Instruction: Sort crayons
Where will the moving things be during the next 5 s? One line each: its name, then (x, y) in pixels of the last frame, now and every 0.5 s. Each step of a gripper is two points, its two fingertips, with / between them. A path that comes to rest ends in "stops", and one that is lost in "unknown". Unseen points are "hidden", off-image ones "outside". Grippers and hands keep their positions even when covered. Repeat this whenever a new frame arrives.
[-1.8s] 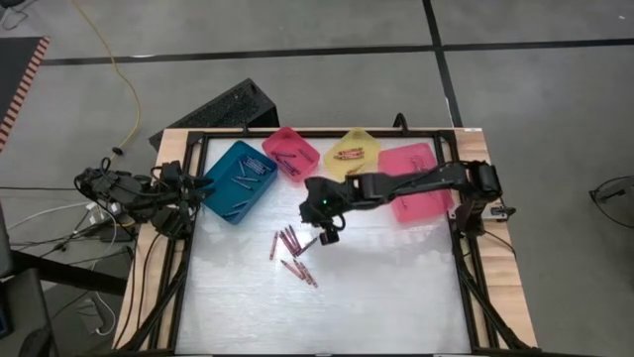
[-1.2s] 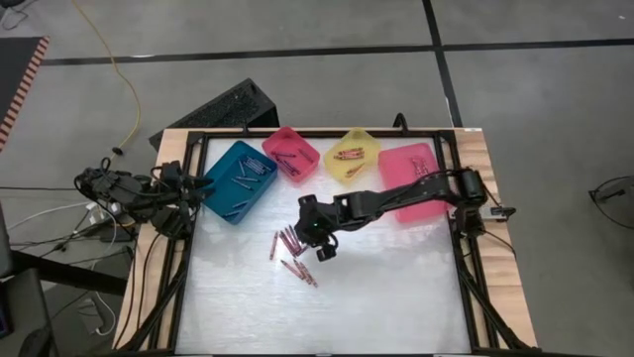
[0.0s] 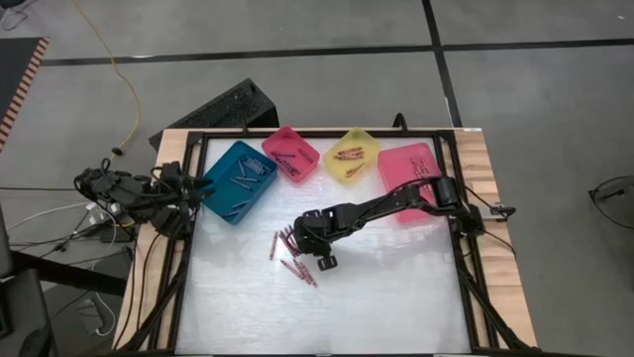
purple crayon: (308, 246) (306, 245) (302, 227) (296, 197) (293, 171) (296, 159) (298, 160) (297, 164) stops
robot's right gripper: (317, 251)/(315, 244) (317, 250)/(317, 250) (315, 247)/(315, 247) (290, 211)/(290, 210) (286, 171)/(286, 171) (293, 149)/(293, 148) (298, 149)/(298, 149) (300, 151)/(300, 151) (299, 153)/(301, 152) (298, 154)/(300, 152) (277, 181)/(278, 179)

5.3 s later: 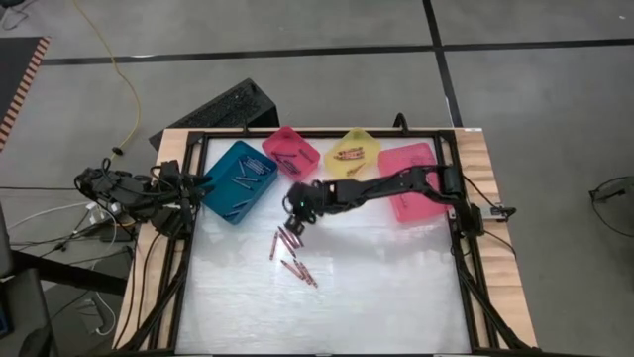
purple crayon: (296, 235) hidden hidden hidden hidden hidden hidden (334, 197) (339, 187) (335, 191) (335, 192)
robot's right gripper: (291, 211)/(292, 209) (295, 223)/(297, 221) (294, 230)/(296, 228) (295, 232)/(298, 230) (295, 233)/(298, 229) (295, 233)/(297, 229) (292, 235)/(295, 232) (291, 233)/(292, 229) (295, 228)/(297, 224) (297, 229)/(299, 225) (299, 224)/(301, 219)

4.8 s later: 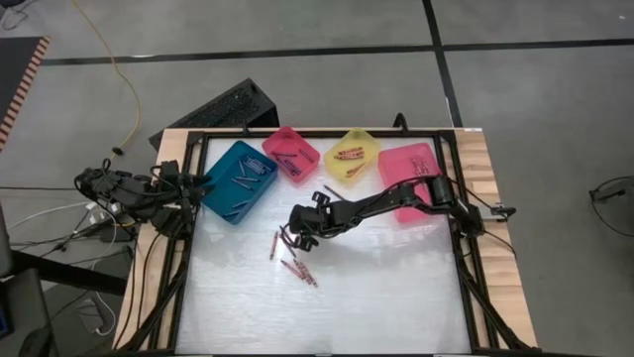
robot's right gripper: (301, 224)/(302, 220) (301, 222)/(304, 215) (303, 222)/(305, 216) (307, 222)/(310, 216) (308, 220)/(309, 218) (305, 219)/(305, 219) (314, 215)/(314, 215) (332, 200)/(332, 199) (348, 164)/(348, 164) (350, 155)/(350, 155) (348, 160)/(349, 159)

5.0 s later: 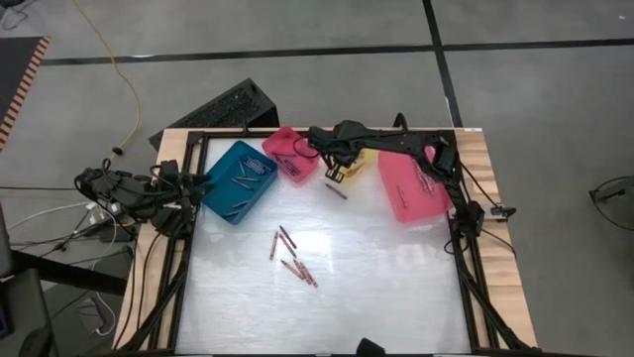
robot's right gripper: (348, 160)/(349, 159) (349, 159)/(350, 157) (349, 160)/(350, 157) (323, 166)/(324, 162) (349, 180)/(350, 176) (335, 201)/(336, 197) (337, 197)/(338, 194) (340, 197)/(342, 194) (341, 198)/(342, 195) (340, 201)/(344, 193) (340, 204)/(344, 197)

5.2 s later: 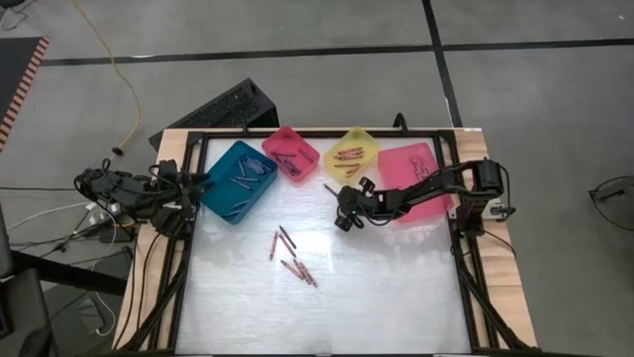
purple crayon: (334, 192) (331, 194) (326, 189) (316, 173) (306, 158) (302, 158) (298, 162) stops
robot's right gripper: (340, 206)/(344, 200) (342, 204)/(342, 203) (330, 209)/(331, 209) (306, 188)/(306, 188) (304, 156)/(304, 156) (302, 159)/(302, 158) (302, 159)/(305, 156) (279, 185)/(281, 182) (282, 225)/(283, 222) (286, 233)/(287, 230) (288, 233)/(290, 230)

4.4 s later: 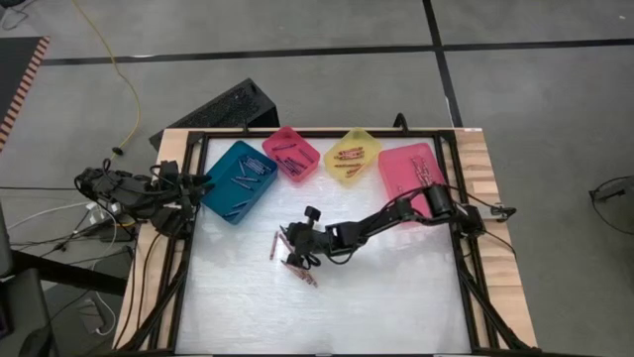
purple crayon: (288, 237) (288, 237) (288, 237) (288, 237) (289, 235) (289, 234) (289, 234) (289, 225) (287, 198) (288, 164) (289, 157)
robot's right gripper: (285, 233)/(287, 230) (288, 233)/(289, 230) (288, 234)/(290, 230) (286, 237)/(288, 234) (289, 237)/(290, 234) (295, 234)/(296, 231) (296, 232)/(296, 232) (292, 225)/(293, 225) (283, 197)/(283, 196) (285, 157)/(285, 157) (294, 152)/(295, 151)

